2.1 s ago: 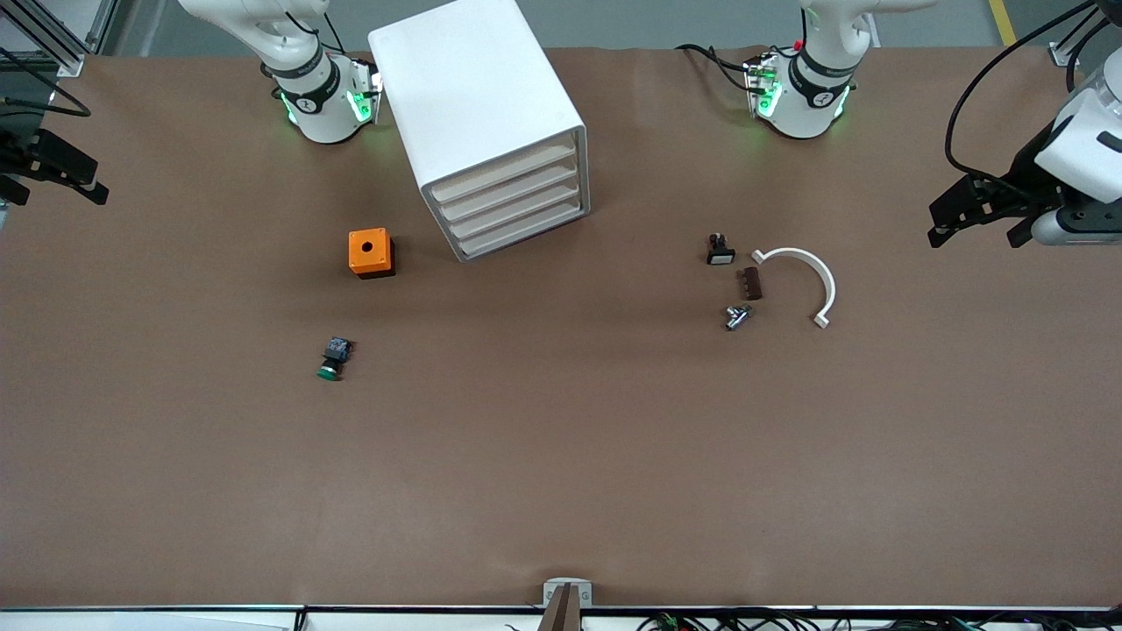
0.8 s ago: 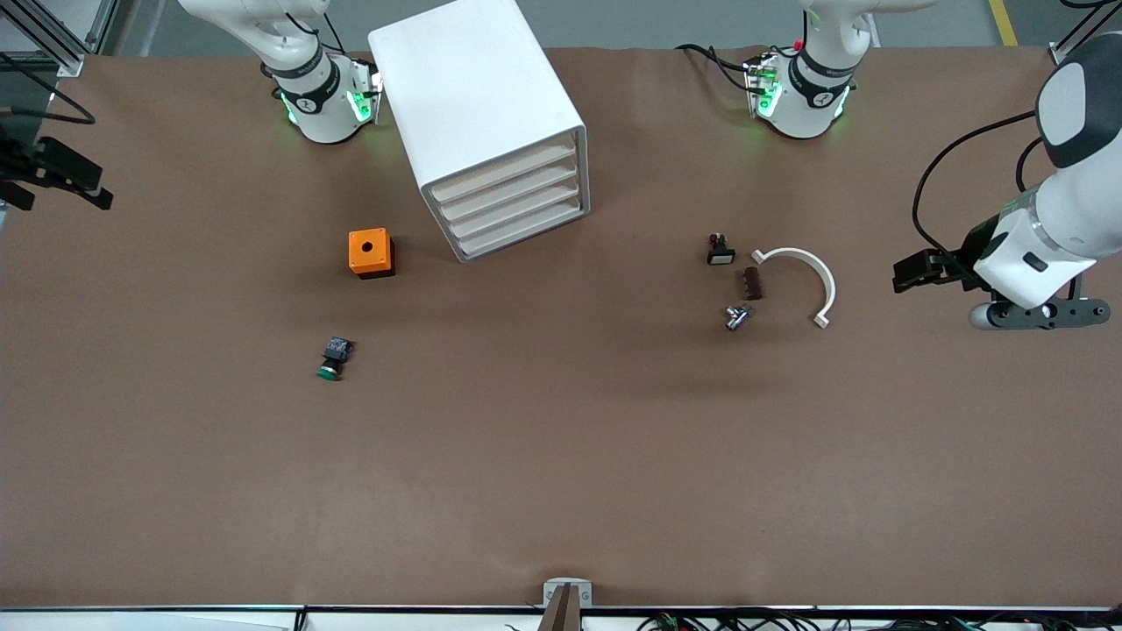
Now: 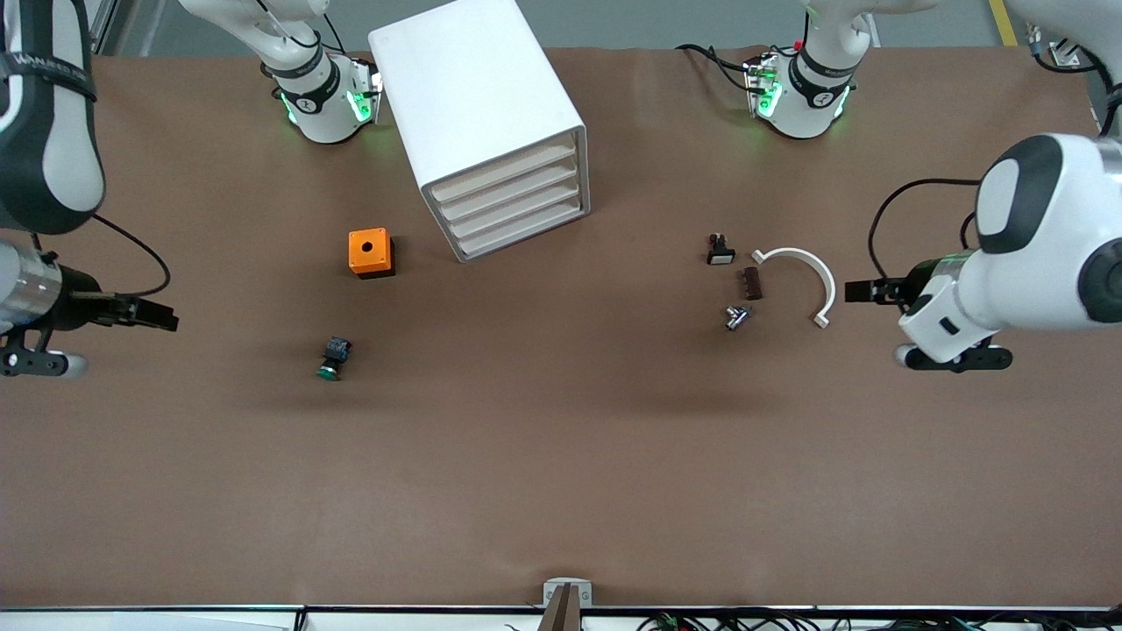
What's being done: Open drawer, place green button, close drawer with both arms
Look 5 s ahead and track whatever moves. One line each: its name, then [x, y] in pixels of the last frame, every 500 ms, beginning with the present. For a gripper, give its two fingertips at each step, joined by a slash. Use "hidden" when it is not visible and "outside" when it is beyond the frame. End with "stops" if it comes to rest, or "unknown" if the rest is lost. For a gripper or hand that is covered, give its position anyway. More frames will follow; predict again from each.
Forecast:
green push button: [335, 359] [335, 359] [335, 359] [335, 359] [335, 359] [335, 359] [334, 359] [332, 359] [328, 360] [337, 358] [369, 344]
robot's left gripper: [851, 293]/[910, 292] [745, 304]/[795, 280] [656, 295]/[686, 252] [619, 283]/[633, 238] [590, 266]/[594, 226] [571, 242]/[574, 215] [555, 221]/[557, 202] [548, 206]/[549, 187] [544, 191]/[544, 179] [544, 186]/[544, 181] [554, 205]/[554, 201]
robot's right gripper: [114, 320]/[173, 324] [198, 364]/[249, 373] [254, 362]/[299, 373] [292, 357]/[335, 371] [303, 349]/[344, 364] [311, 345]/[351, 359] [313, 343]/[352, 357] [327, 346]/[344, 353] [325, 348]/[343, 355] [328, 349]/[346, 358] [371, 325]/[387, 339]

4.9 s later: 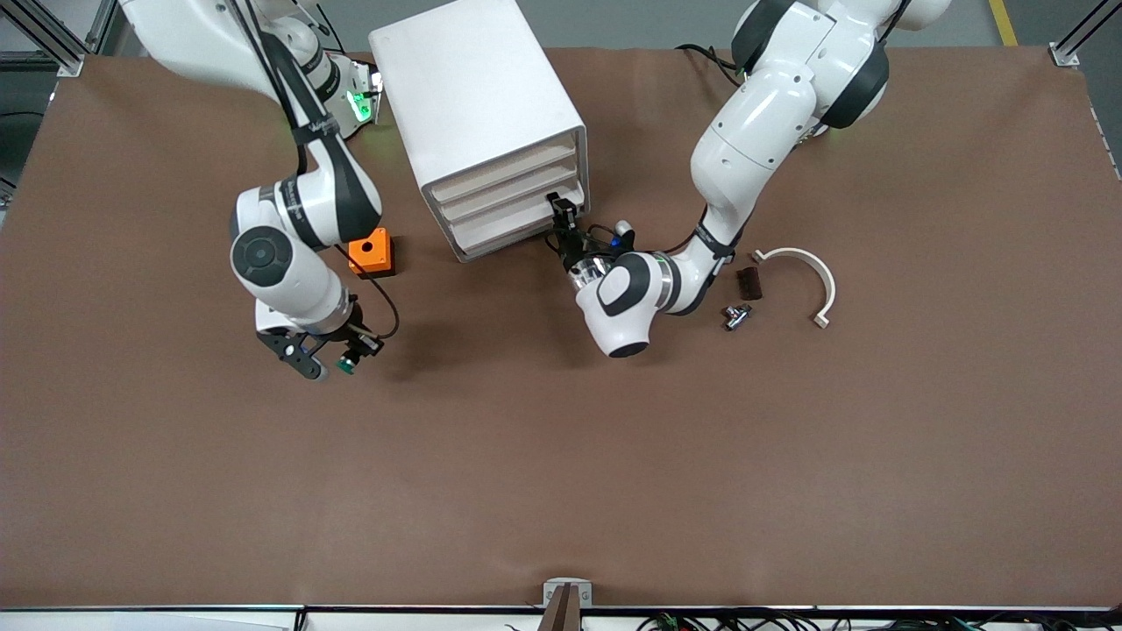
green push button: [356, 352] [416, 315] [467, 282] [519, 254] [539, 247] [543, 247] [542, 246] [542, 245] [542, 245] [542, 245] hidden
white cabinet drawer: [501, 181] [516, 209] [524, 226] [524, 226] [524, 226] [524, 226] [524, 226] [524, 226] [524, 226] [523, 223] [519, 215]
robot's left gripper: [550, 198]/[550, 194] [569, 232]/[568, 227] [579, 249]/[579, 244] [575, 264]/[577, 244] [572, 298]/[586, 259] [575, 313]/[601, 271] [569, 340]/[605, 308] [567, 374]/[607, 347] [573, 378]/[613, 353] [565, 331]/[604, 307] [544, 297]/[584, 276]
robot's right gripper: [359, 335]/[375, 348] [421, 300]/[435, 316] [477, 267]/[488, 283] [527, 239]/[537, 256] [546, 232]/[556, 249] [548, 232]/[557, 249] [545, 225]/[562, 255] [487, 227]/[521, 267] [354, 242]/[405, 274] [185, 260]/[250, 272] [101, 270]/[168, 272]

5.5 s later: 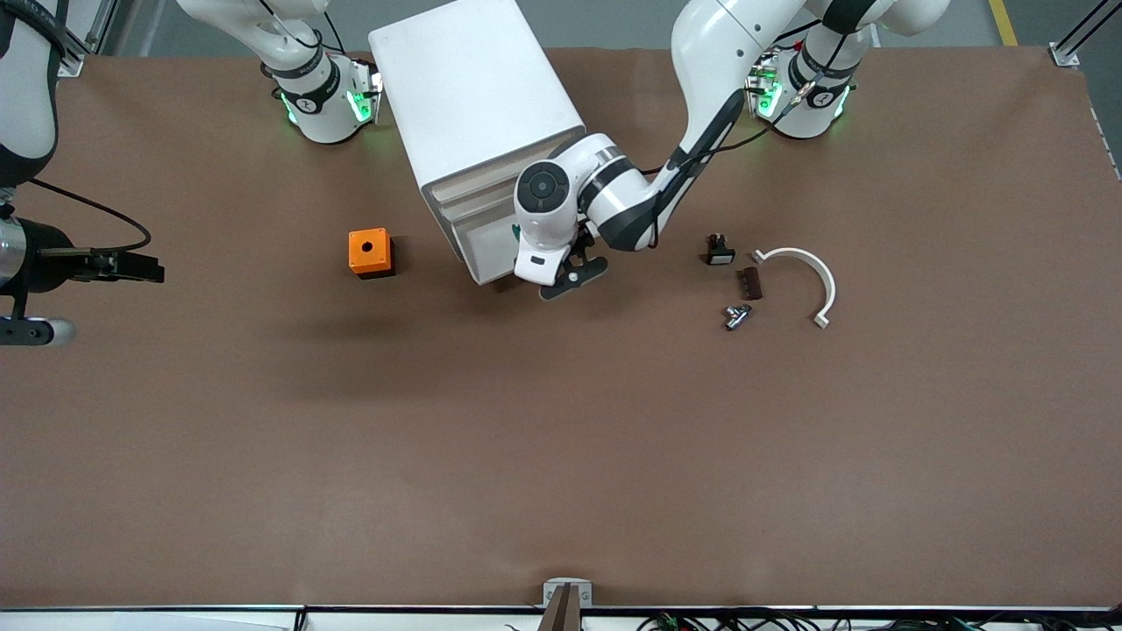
white cabinet drawer: [515, 207] [504, 187] [500, 179] stops
robot's left gripper: [534, 274]/[574, 254] [520, 250]/[560, 232] [512, 236]/[551, 216] [508, 231]/[546, 209] [501, 252]/[541, 228] [622, 267]/[668, 233] [732, 249]/[789, 221] [855, 225]/[921, 209] [931, 194]/[1001, 187] [948, 209]/[1018, 209] [965, 220]/[1042, 220]
robot's right gripper: [93, 273]/[160, 274] [62, 271]/[134, 273] [26, 240]/[102, 242] [30, 228]/[99, 230] [52, 199]/[121, 197] [48, 194]/[117, 193] [48, 191]/[117, 188] [42, 191]/[116, 190] stops

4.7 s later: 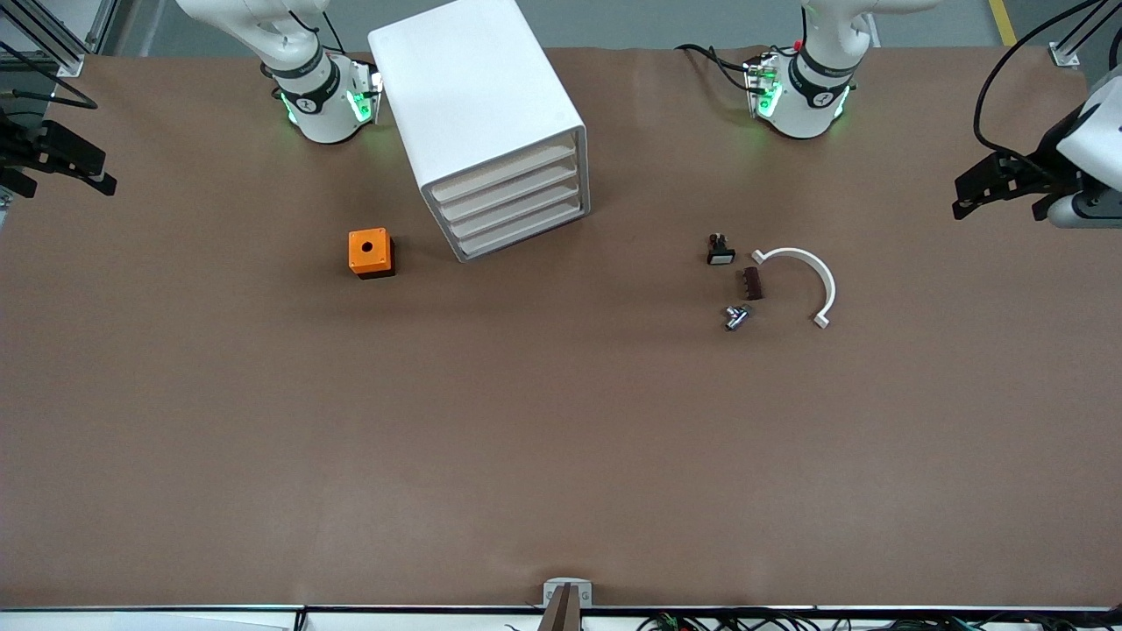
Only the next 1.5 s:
robot's left gripper: [958, 214]/[1032, 215] [946, 229]/[1020, 228] stops

